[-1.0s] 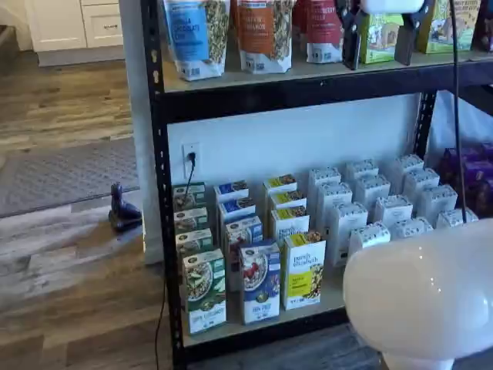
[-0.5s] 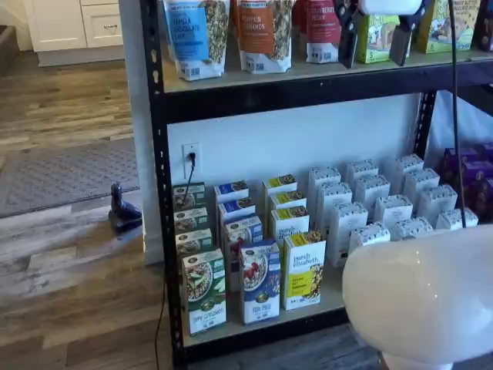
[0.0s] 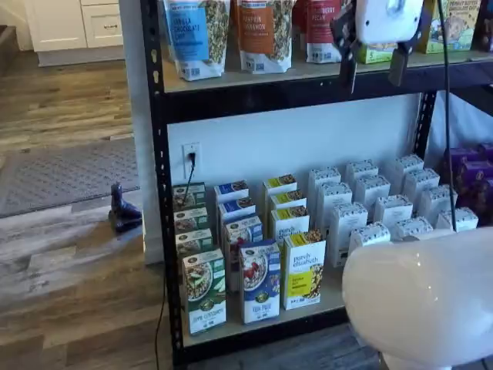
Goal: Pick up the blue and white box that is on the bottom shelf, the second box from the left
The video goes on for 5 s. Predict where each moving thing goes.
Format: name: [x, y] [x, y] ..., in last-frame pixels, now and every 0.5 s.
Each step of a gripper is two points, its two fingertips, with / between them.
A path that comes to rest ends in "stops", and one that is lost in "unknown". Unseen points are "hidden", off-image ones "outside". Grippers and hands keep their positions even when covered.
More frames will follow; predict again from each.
robot gripper: [347, 89]/[394, 83] [340, 127]/[387, 118] [328, 157]/[374, 149] [316, 183]/[359, 175] [305, 204]/[347, 195] [292, 221]/[333, 211] [278, 235]/[318, 225] [267, 247]/[306, 237] [263, 261]/[300, 251] [261, 268]/[297, 260] [259, 267]/[293, 259]

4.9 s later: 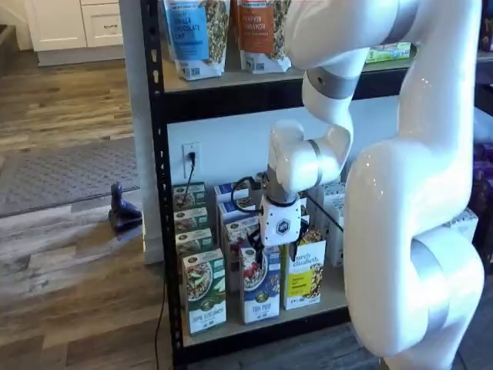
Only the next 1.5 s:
robot gripper: [260, 267]/[293, 259] [258, 266]/[290, 258] [257, 261]/[287, 254] [253, 252]/[283, 245]

